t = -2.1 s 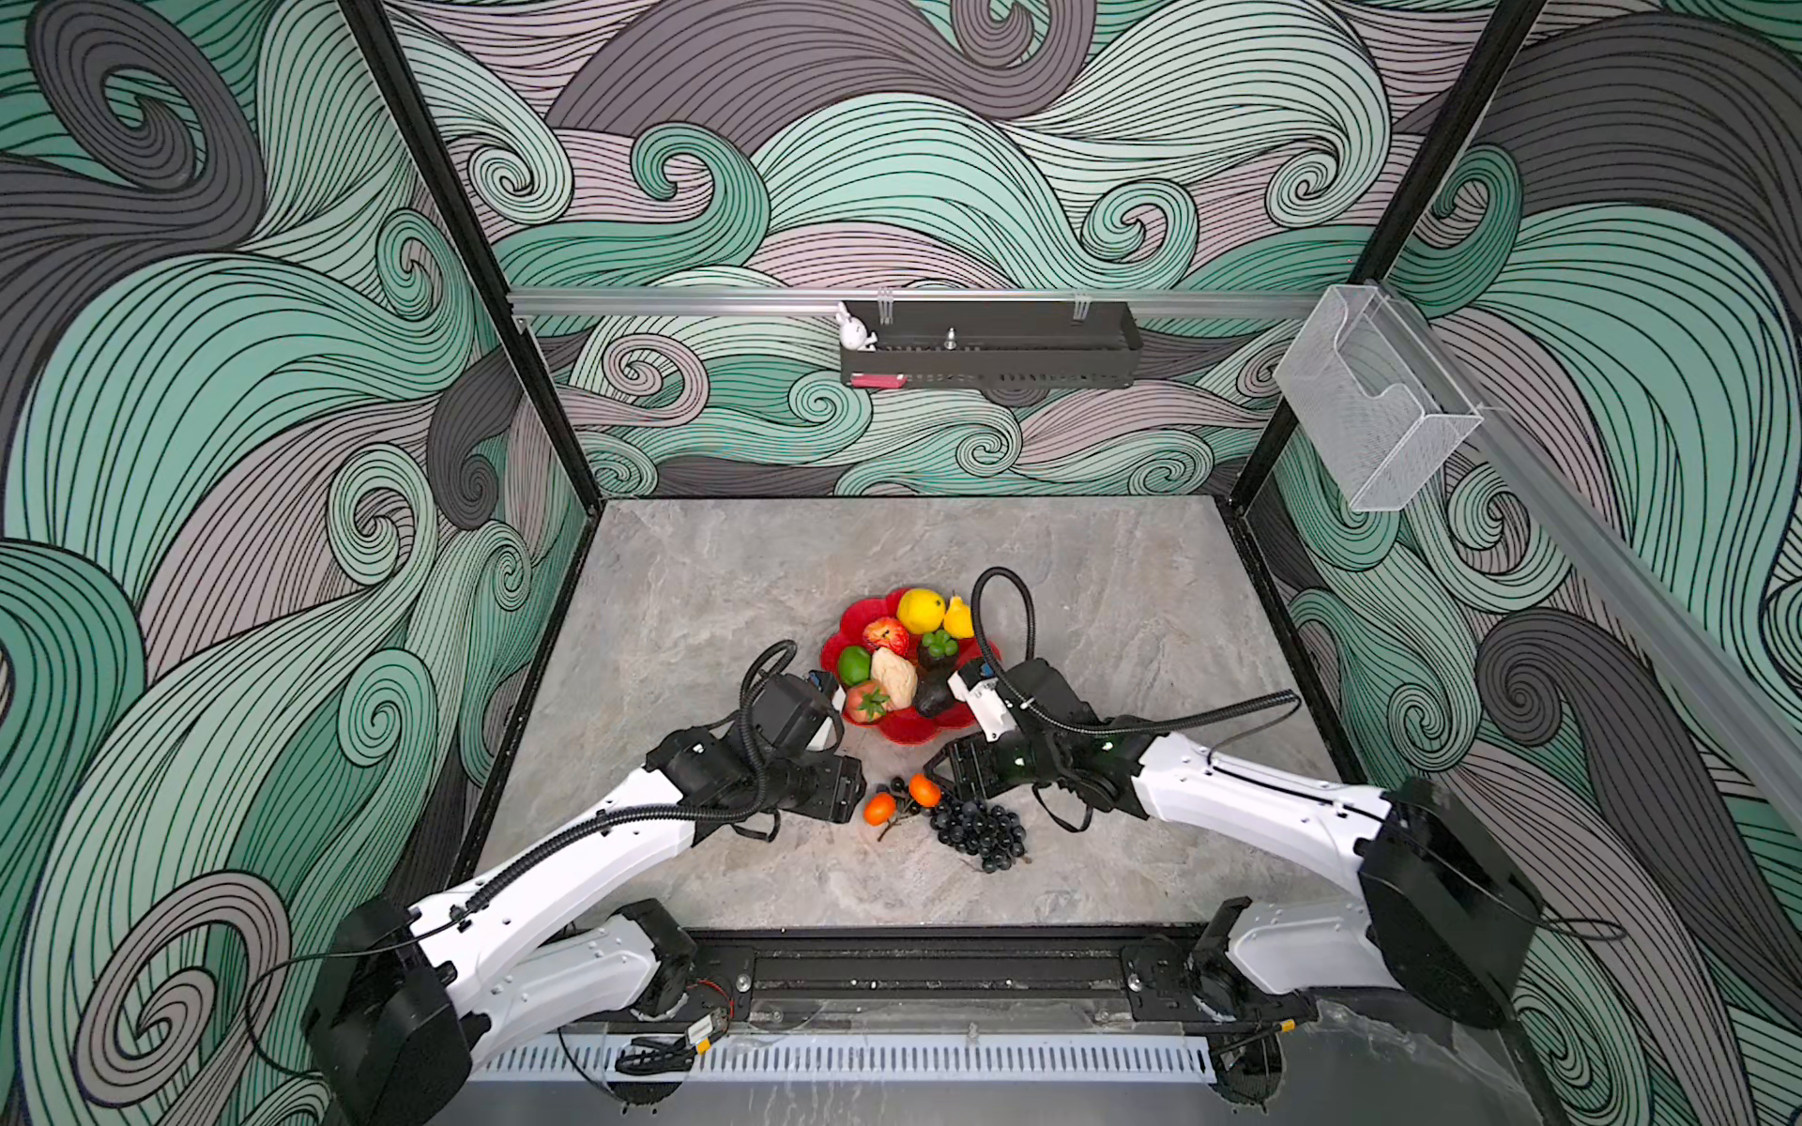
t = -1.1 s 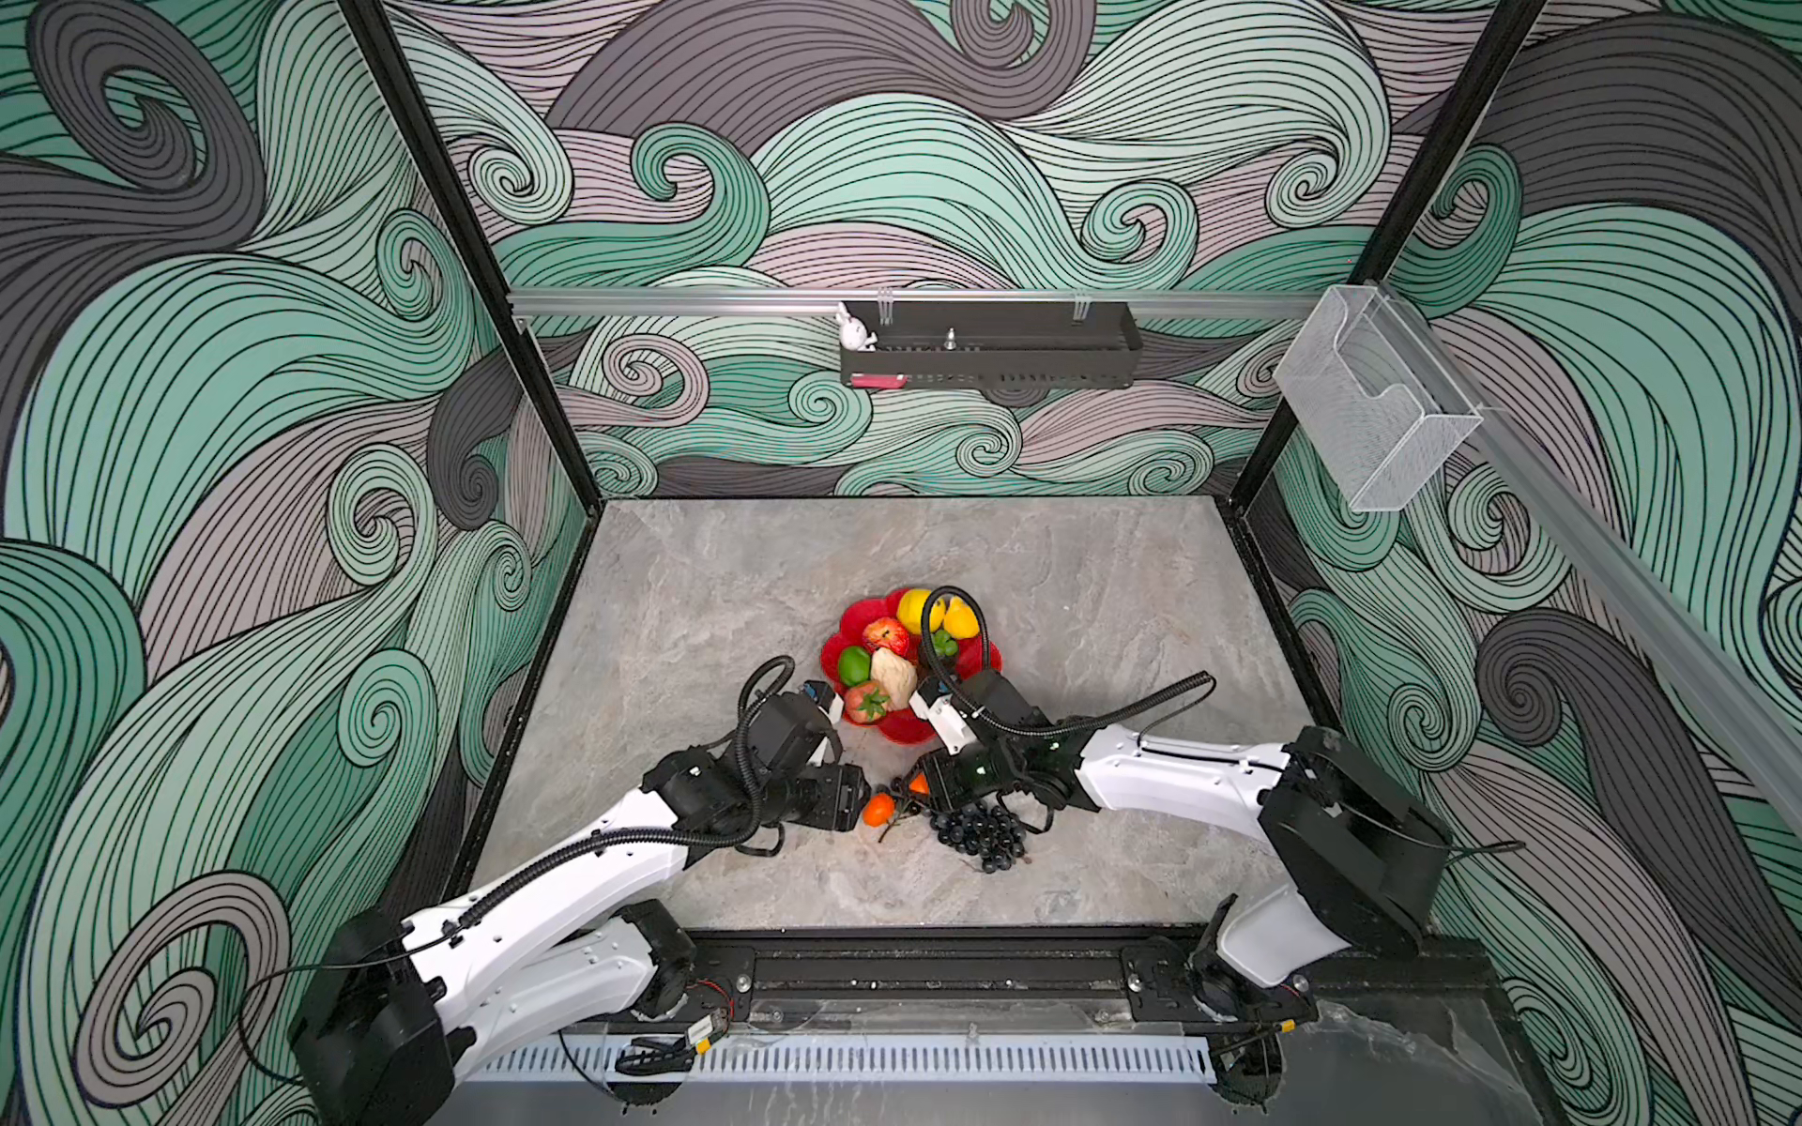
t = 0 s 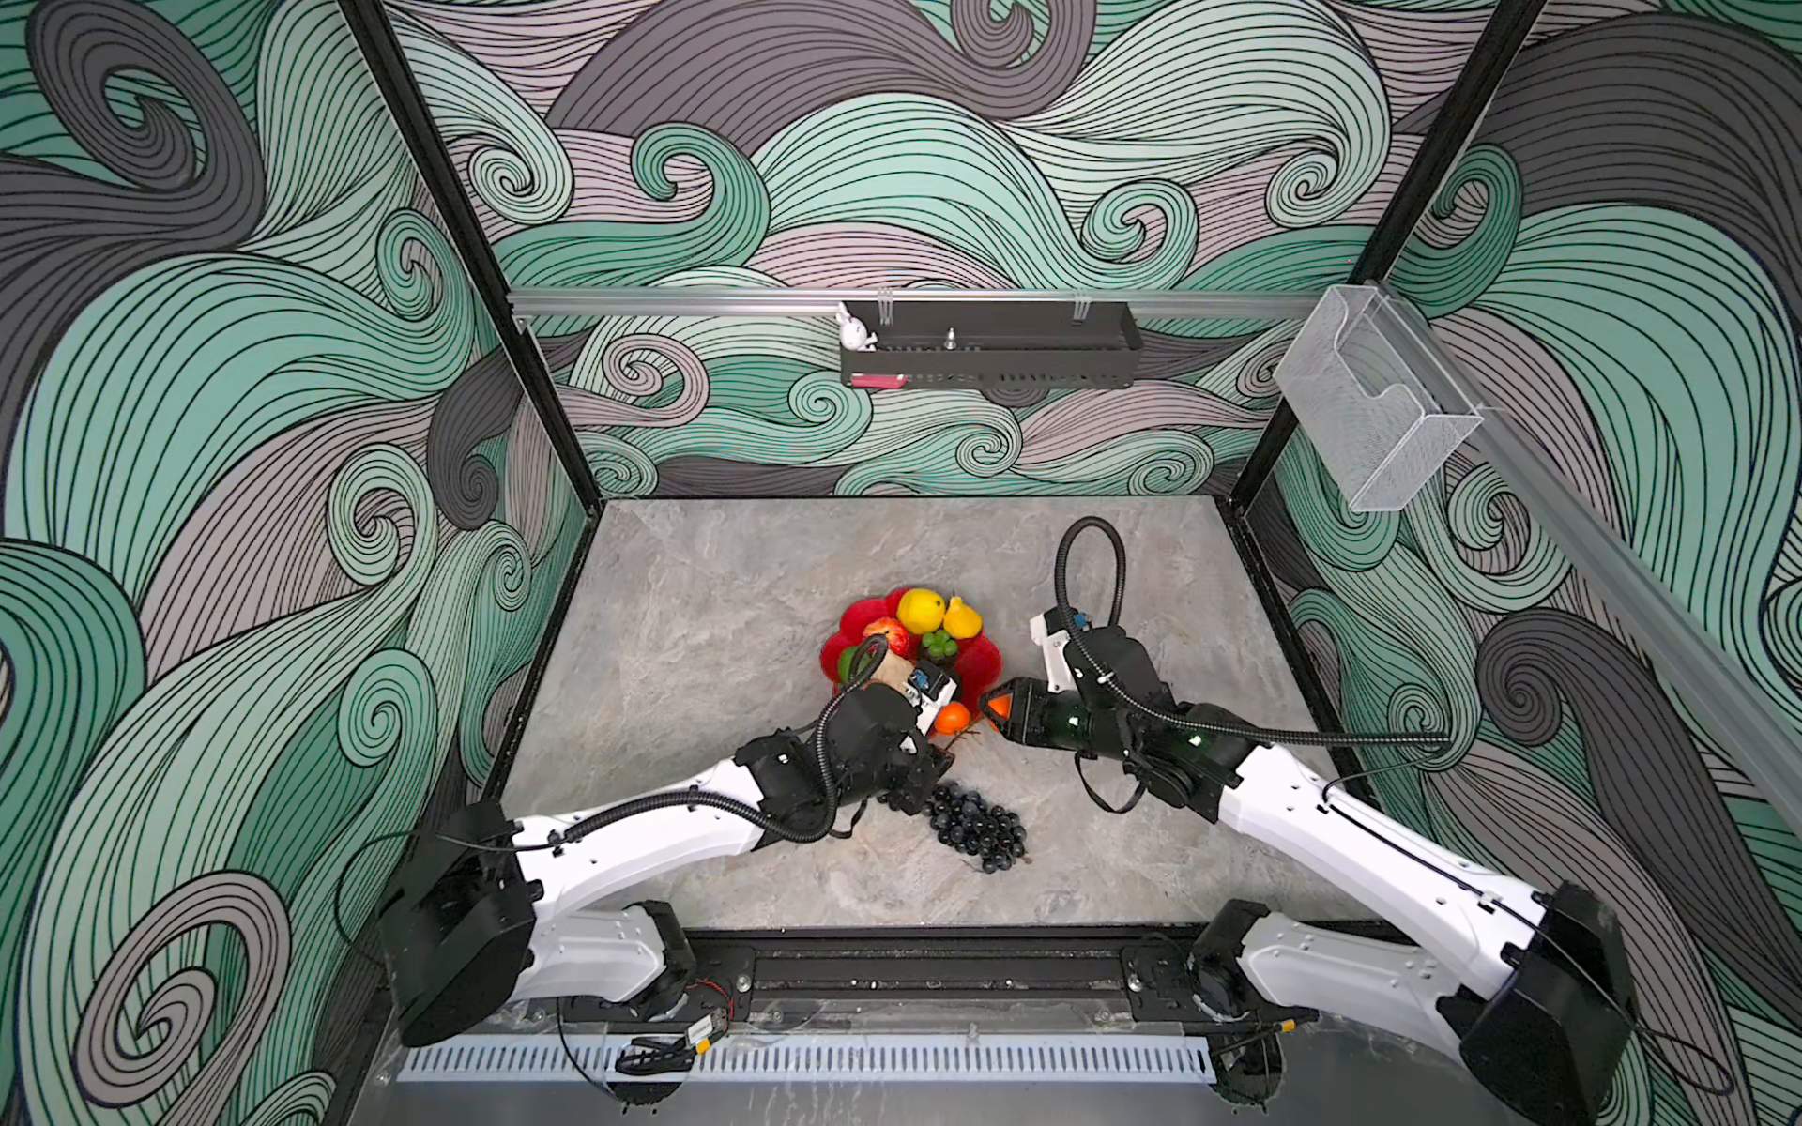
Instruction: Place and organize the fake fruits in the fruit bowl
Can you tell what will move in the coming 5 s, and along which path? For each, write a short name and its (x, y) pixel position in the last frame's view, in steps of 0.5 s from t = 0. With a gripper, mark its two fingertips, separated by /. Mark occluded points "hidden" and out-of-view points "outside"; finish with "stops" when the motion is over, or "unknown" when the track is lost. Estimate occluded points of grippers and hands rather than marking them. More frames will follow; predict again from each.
pair of small oranges: (974, 715) (978, 712) (982, 711) (996, 696) (990, 674) (983, 662) (980, 659) hidden hidden (969, 678) (969, 678)
robot's left gripper: (926, 741)/(951, 759) (941, 739)/(956, 750) (954, 747)/(956, 748) (969, 744)/(971, 745) (980, 734)/(982, 735) (982, 706)/(983, 706) (981, 707)/(982, 707) (973, 710)/(985, 707) (960, 698)/(983, 694) (861, 739)/(890, 745) (794, 734)/(836, 743)
robot's right gripper: (981, 701)/(1005, 705) (984, 700)/(1008, 704) (987, 698)/(1010, 702) (1008, 689)/(1063, 696) (1078, 698)/(1139, 708) (1079, 713)/(1140, 722) (1078, 717)/(1138, 726) (1078, 718)/(1138, 727) (1074, 721)/(1133, 729) (1049, 793)/(1089, 797) (1039, 860)/(1060, 858)

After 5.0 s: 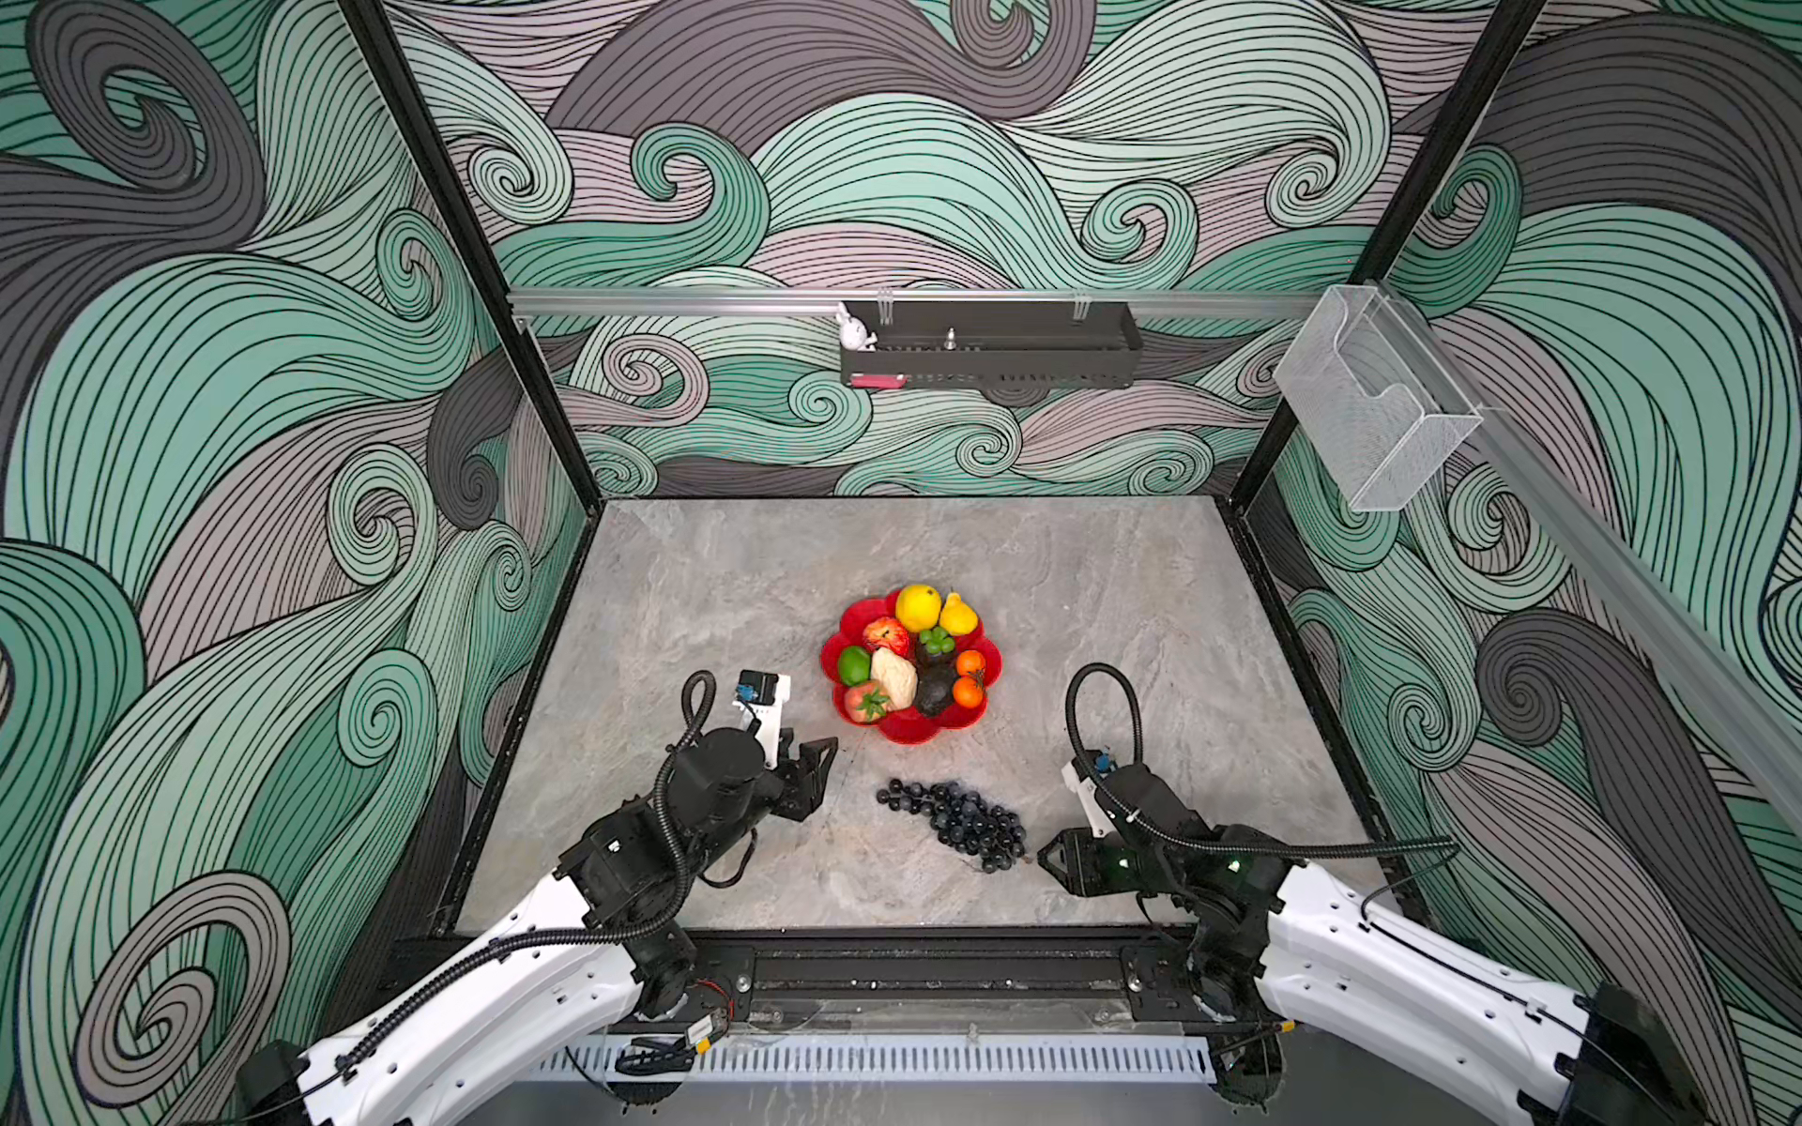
bunch of dark grapes: (960, 822) (960, 822) (954, 820) (947, 818) (943, 816) (945, 816) (943, 816) (940, 808) (963, 805) (975, 754) (969, 708)
robot's left gripper: (794, 734)/(836, 743) (776, 736)/(823, 745) (774, 735)/(822, 743) (771, 734)/(820, 741) (771, 734)/(820, 742) (776, 738)/(825, 747) (775, 736)/(824, 744) (769, 736)/(819, 743) (748, 732)/(800, 738) (710, 738)/(772, 741) (710, 737)/(777, 744)
robot's right gripper: (1039, 860)/(1060, 858) (1024, 863)/(1041, 861) (1011, 857)/(1026, 855) (1009, 853)/(1016, 852) (1001, 848)/(1013, 846) (1011, 866)/(1024, 865) (990, 868)/(1004, 865) (995, 854)/(1002, 853) (1028, 812)/(1029, 811) (1027, 740)/(1028, 739) (991, 674)/(993, 673)

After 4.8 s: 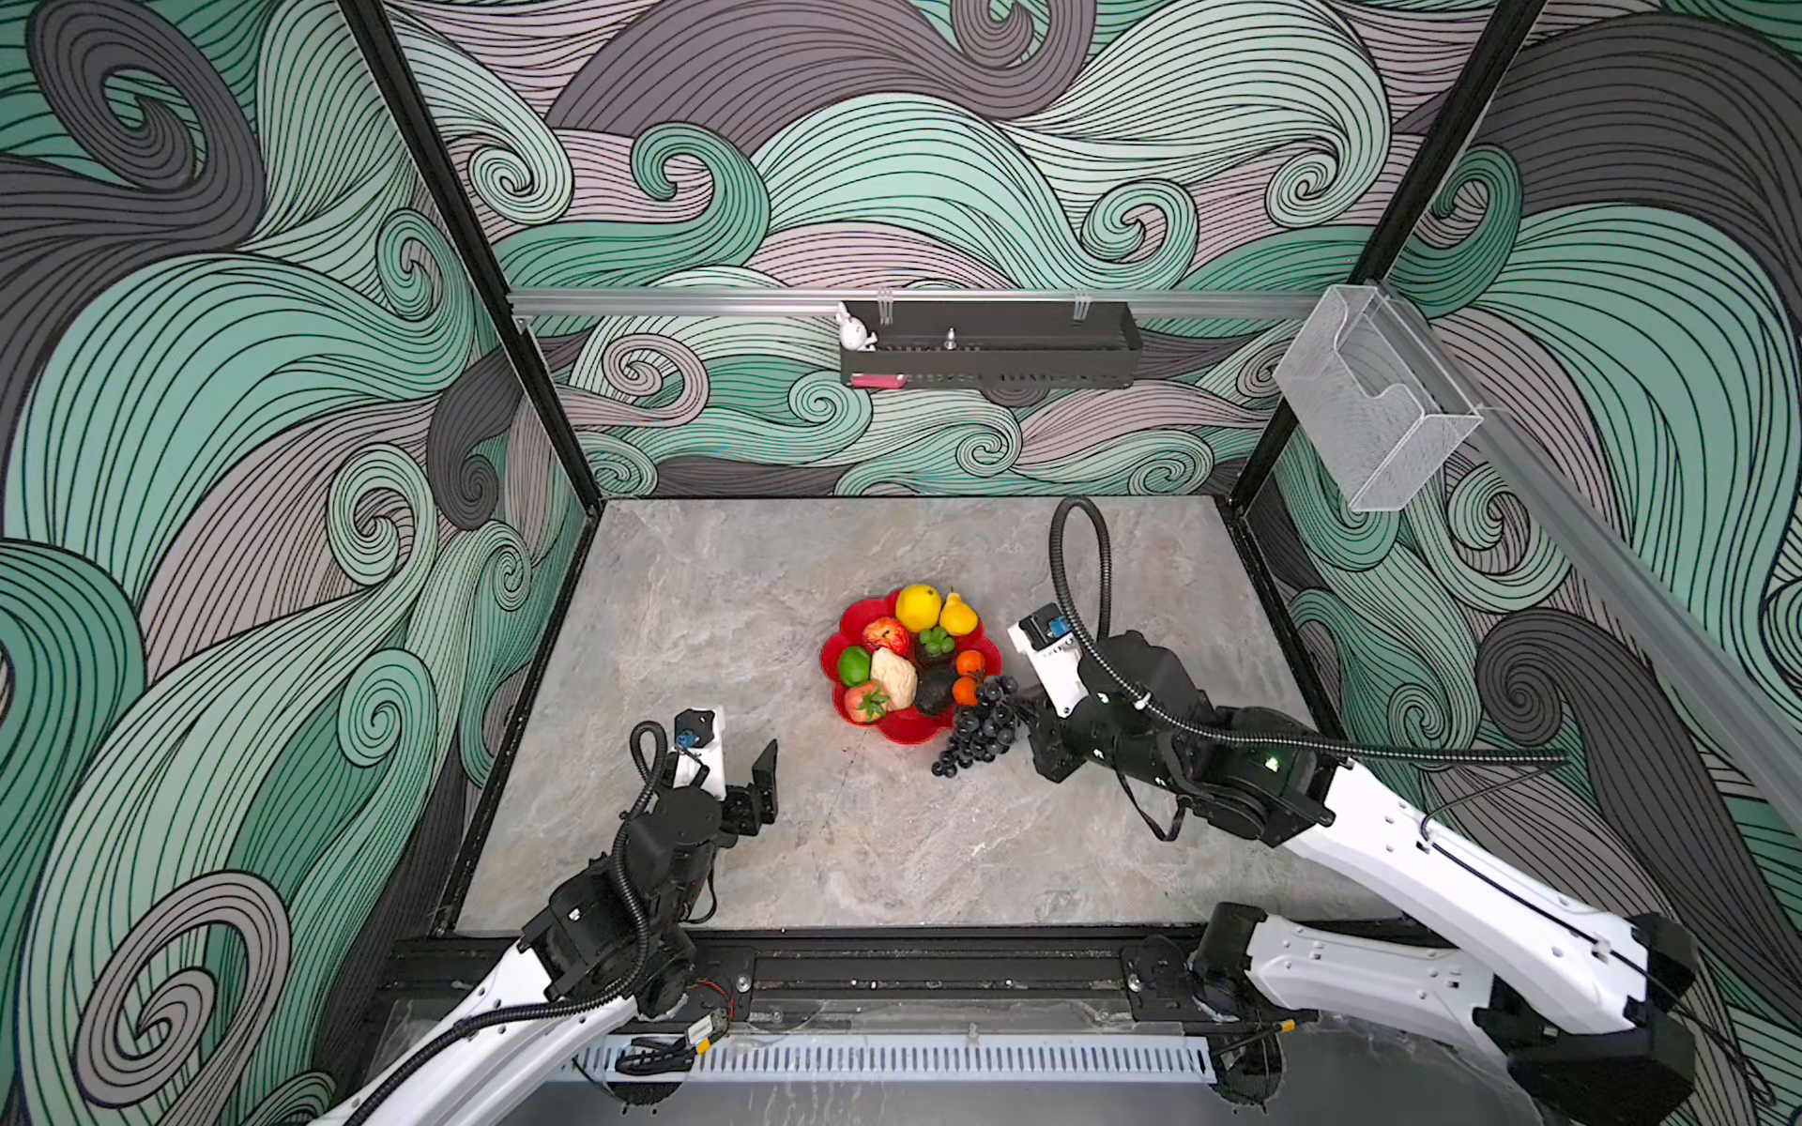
bunch of dark grapes: (983, 723) (949, 684) (906, 689) (902, 690) (915, 704) (928, 699) stops
robot's right gripper: (1011, 702)/(1013, 701) (955, 658)/(957, 657) (915, 652)/(917, 651) (907, 658)/(909, 657) (932, 689)/(934, 688) (957, 663)/(959, 663) (942, 662)/(943, 661) (925, 650)/(927, 649) (917, 631)/(919, 630) (935, 634)/(937, 633) (928, 635)/(947, 630)

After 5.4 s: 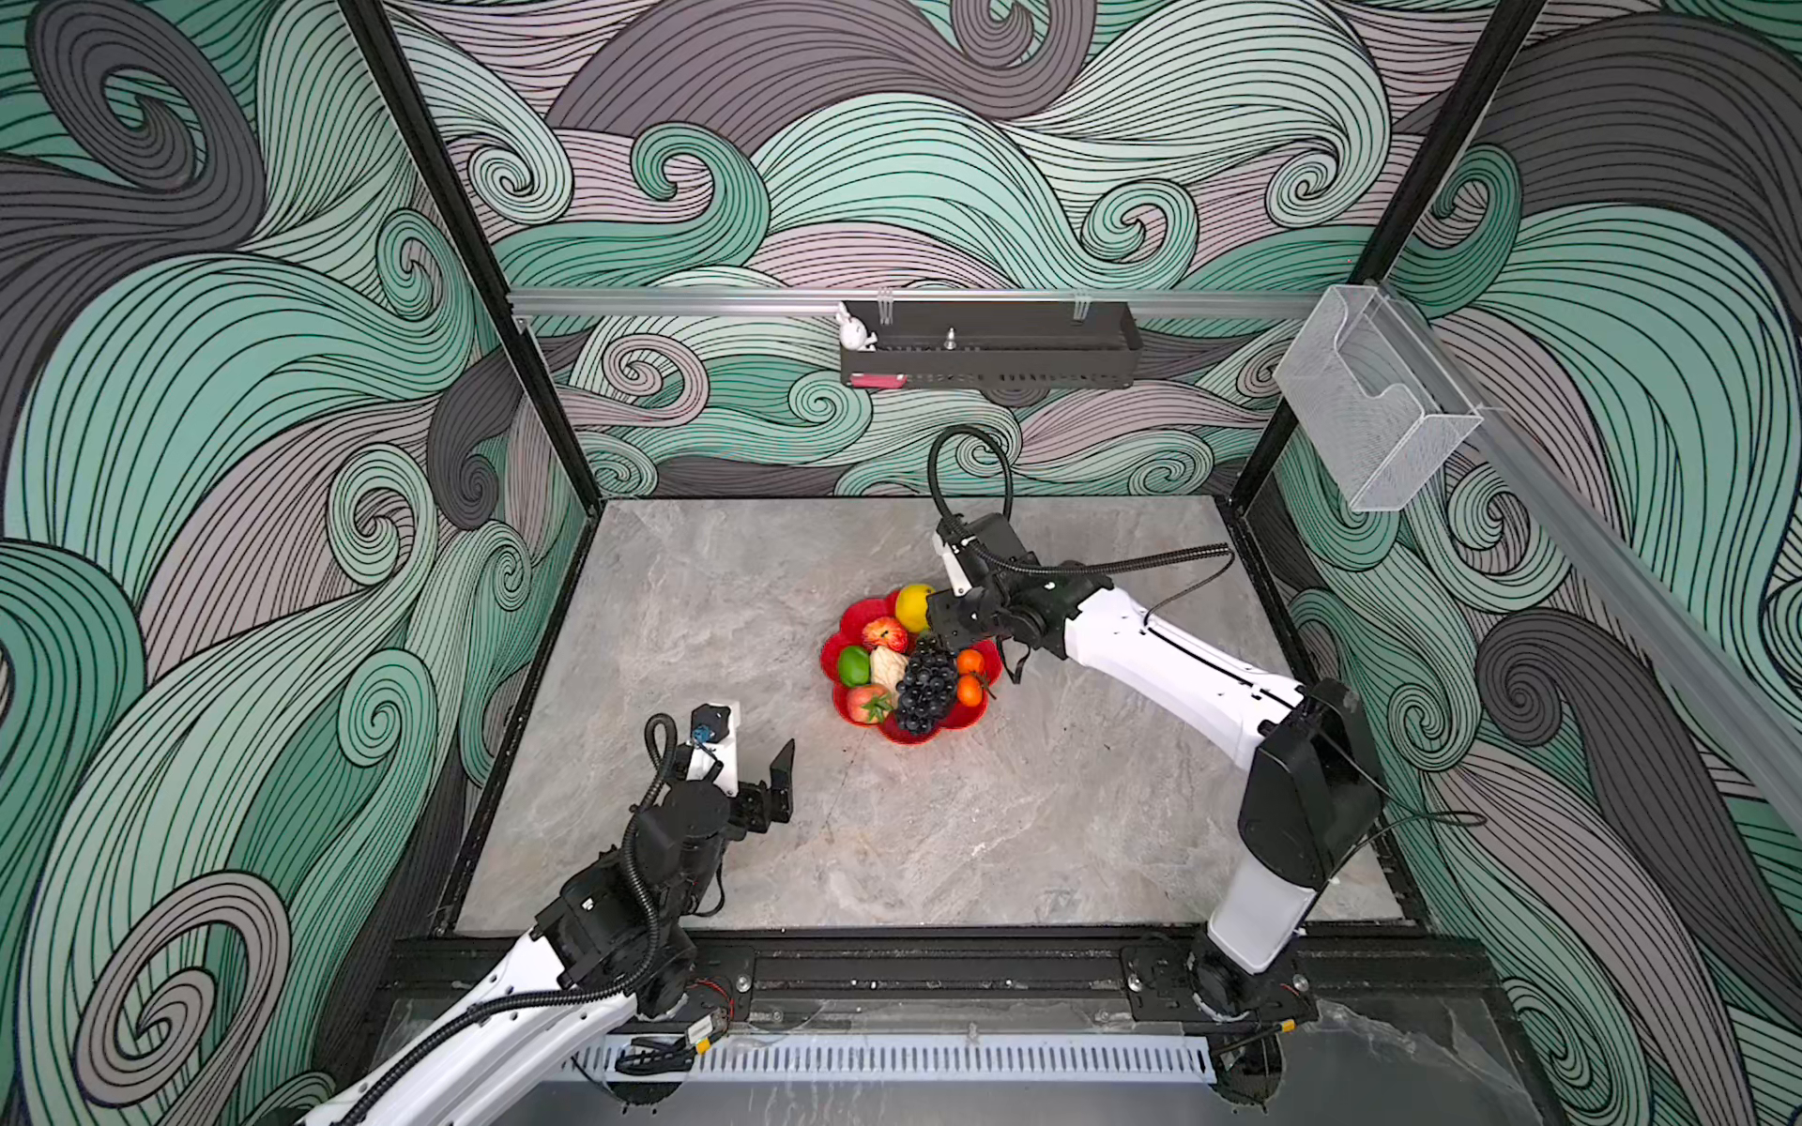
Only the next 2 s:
robot's left gripper: (720, 733)/(792, 744) (681, 694)/(761, 686) (656, 652)/(727, 645) (624, 671)/(692, 656) (634, 667)/(701, 651)
robot's right gripper: (930, 618)/(965, 608) (1057, 543)/(1138, 542) (1151, 641)/(1227, 651) (1139, 643)/(1211, 652) (1130, 641)/(1200, 649)

